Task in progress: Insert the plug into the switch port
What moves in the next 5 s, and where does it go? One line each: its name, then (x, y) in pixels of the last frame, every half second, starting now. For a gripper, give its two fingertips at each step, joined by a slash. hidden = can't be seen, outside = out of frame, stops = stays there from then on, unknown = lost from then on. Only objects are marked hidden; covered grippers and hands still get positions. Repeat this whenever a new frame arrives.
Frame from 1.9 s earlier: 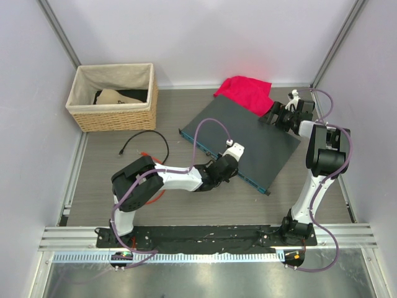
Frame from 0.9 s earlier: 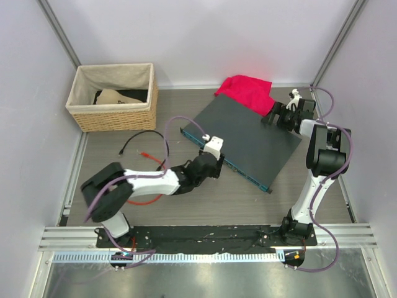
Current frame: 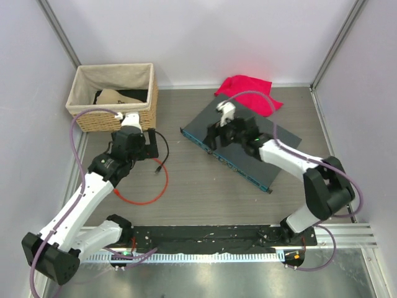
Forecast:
black network cable: (150, 147) (150, 147) (149, 147) (158, 151) (177, 159) (184, 164) (191, 170) (192, 169) (193, 170) (196, 174) (205, 172)
red network cable: (148, 184) (148, 184) (148, 184) (148, 186) (148, 189) (150, 191) (151, 192) stops
robot's left gripper: (132, 148)/(155, 147) (115, 150)/(139, 146) (111, 152)/(134, 146) (111, 152)/(135, 146) (114, 152)/(137, 146) (120, 153)/(143, 148) (124, 154)/(146, 149) (145, 179)/(164, 170) (148, 182)/(166, 171) (151, 183)/(168, 171) (164, 177)/(178, 168)
robot's right gripper: (204, 142)/(218, 133) (173, 167)/(177, 151) (168, 166)/(167, 152) (163, 162)/(163, 158) (184, 180)/(184, 178) (186, 180)/(190, 172) (188, 179)/(192, 170) (190, 192)/(194, 183) (184, 197)/(186, 187) (184, 193)/(184, 193) (186, 179)/(186, 179)

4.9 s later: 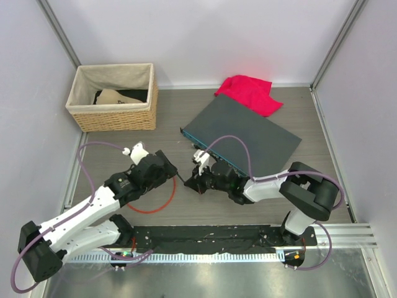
black network cable: (205, 173) (206, 171) (207, 171) (207, 171) (207, 171) (207, 171) (207, 170) (202, 170) (177, 169) (177, 173) (189, 182)
robot's left gripper: (159, 178)/(175, 168) (173, 170)/(184, 164) (179, 163)/(185, 159) (182, 160)/(185, 159) (181, 160)/(184, 158) (183, 159)/(184, 159) (182, 160)/(185, 159) (183, 159)/(183, 159) (145, 142)/(145, 142) (181, 157)/(181, 157) (214, 175)/(214, 175)
robot's right gripper: (185, 182)/(186, 182) (188, 173)/(189, 173) (189, 172)/(189, 172) (189, 172)/(189, 172) (189, 172)/(189, 172) (189, 173)/(190, 172) (190, 173)/(190, 173) (189, 173)/(190, 173) (190, 161)/(202, 154) (256, 120)/(275, 123) (280, 125)/(295, 133)

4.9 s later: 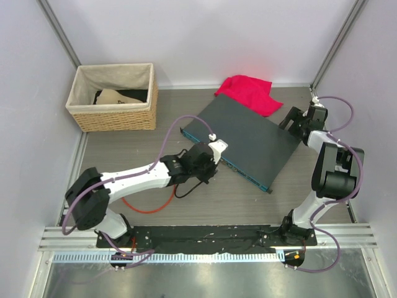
dark grey network switch: (241, 142) (241, 142) (241, 142) (241, 142) (240, 142) (233, 148) (231, 150) stops
robot's left gripper: (213, 174)/(213, 174) (221, 179)/(221, 179) (222, 184)/(222, 184) (221, 182)/(222, 183) (220, 184)/(220, 184) (216, 185)/(217, 186) (217, 187)/(217, 187) (217, 188)/(217, 188) (218, 189)/(218, 190) stops
robot's right gripper: (280, 125)/(295, 133) (271, 126)/(285, 132) (254, 132)/(268, 136) (276, 122)/(291, 129) (272, 129)/(287, 133) (263, 141)/(278, 146) (259, 139)/(274, 144) (260, 139)/(275, 143) (265, 137)/(281, 143) stops

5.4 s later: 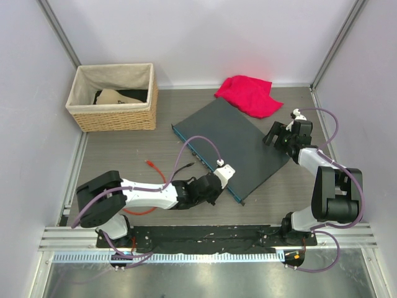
red network cable: (145, 193) (145, 193) (145, 193) (145, 193) (145, 193) (145, 193) (145, 193) (145, 193) (145, 193) (145, 190) (146, 180)
robot's left gripper: (220, 191)/(220, 191) (220, 191)/(220, 191) (221, 190)/(221, 190) (222, 190)/(222, 190) (222, 188)/(222, 188) (222, 188)/(222, 188) (220, 185)/(223, 188) (181, 162)/(203, 166) (137, 177)/(154, 167) (152, 167)/(156, 164) (151, 156)/(151, 156)
robot's right gripper: (264, 140)/(280, 145) (264, 140)/(280, 145) (264, 140)/(279, 145) (263, 140)/(279, 145) (260, 137)/(276, 140) (254, 138)/(268, 140) (254, 138)/(269, 141) (261, 135)/(279, 137) (244, 141)/(261, 141) (242, 139)/(258, 138) (225, 147)/(240, 143)

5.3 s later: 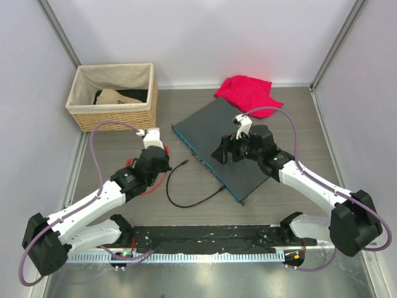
red network cable: (146, 176) (161, 175) (164, 174) (166, 173) (168, 175) (170, 183) (169, 188) (166, 192) (167, 192) (166, 195) (166, 201)
robot's left gripper: (167, 156)/(167, 156) (193, 170)/(193, 170) (198, 171)/(198, 171) (198, 171)/(198, 171) (197, 169)/(200, 171) (187, 159)/(204, 171) (199, 166)/(210, 178) (207, 170)/(210, 177) (207, 173)/(209, 176) (207, 174)/(207, 176) (201, 171)/(202, 172)
robot's right gripper: (213, 154)/(226, 149) (206, 156)/(217, 155) (202, 157)/(210, 157) (200, 162)/(205, 162) (201, 163)/(202, 163) (203, 167)/(204, 166) (204, 169)/(204, 167) (206, 171)/(206, 169) (208, 171)/(208, 169) (208, 171)/(208, 169) (210, 172)/(215, 162)

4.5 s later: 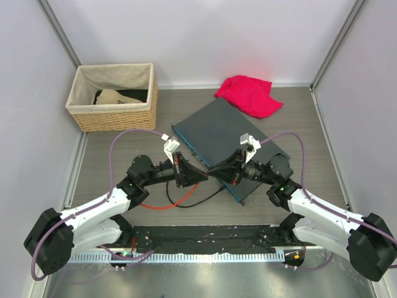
red network cable: (166, 195) (166, 201) (177, 223) (185, 231) (190, 226) (194, 224) (202, 222) (215, 228) (225, 235) (227, 235) (230, 235)
robot's left gripper: (207, 174)/(207, 176) (201, 173)/(203, 174) (210, 186)/(211, 188) (221, 196)/(223, 198) (224, 200)/(225, 202) (220, 197)/(221, 198) (222, 196)/(223, 198) (223, 196)/(224, 197) (224, 195)/(225, 197) stops
robot's right gripper: (208, 171)/(208, 169) (211, 170)/(217, 159) (250, 135)/(265, 136) (277, 136)/(288, 145) (275, 138)/(285, 146) (272, 139)/(282, 147) (272, 138)/(281, 146) (271, 138)/(280, 146) (270, 138)/(279, 146) (266, 137)/(275, 143) (259, 136)/(268, 141)

